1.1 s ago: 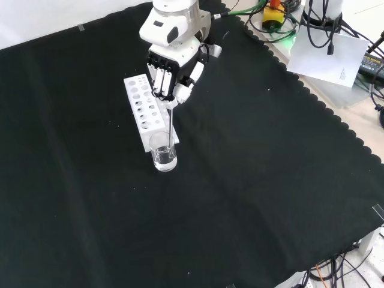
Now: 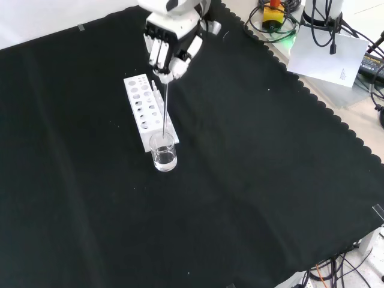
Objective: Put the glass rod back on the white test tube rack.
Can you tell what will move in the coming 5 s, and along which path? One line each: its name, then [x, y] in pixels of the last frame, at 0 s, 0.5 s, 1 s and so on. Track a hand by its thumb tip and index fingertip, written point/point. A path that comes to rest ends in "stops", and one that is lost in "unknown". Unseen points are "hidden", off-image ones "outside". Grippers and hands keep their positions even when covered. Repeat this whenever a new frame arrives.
glass rod: [166, 104] [157, 72] [155, 61] [161, 68] [163, 75] [160, 79] [156, 80] stops
white five-fingered robot hand: [172, 73]/[166, 80] [163, 38]/[157, 44] [163, 27]/[155, 33] [168, 36]/[161, 42] [170, 44]/[163, 49] [167, 47]/[160, 53] [163, 49]/[156, 55] stops

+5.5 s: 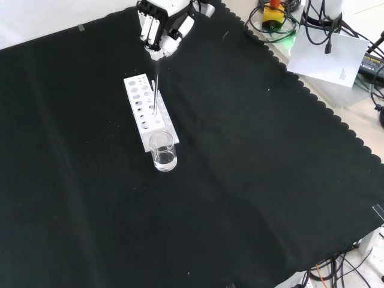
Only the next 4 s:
glass rod: [157, 82] [158, 87] [158, 92] [158, 96] [158, 101] [158, 104] stops
white five-fingered robot hand: [164, 51]/[157, 57] [164, 57]/[157, 63] [164, 63]/[158, 69] [164, 70]/[157, 76] [164, 77]/[157, 83] [163, 80]/[157, 86] [164, 82]/[153, 91] [164, 79]/[144, 90] [161, 73]/[139, 83]

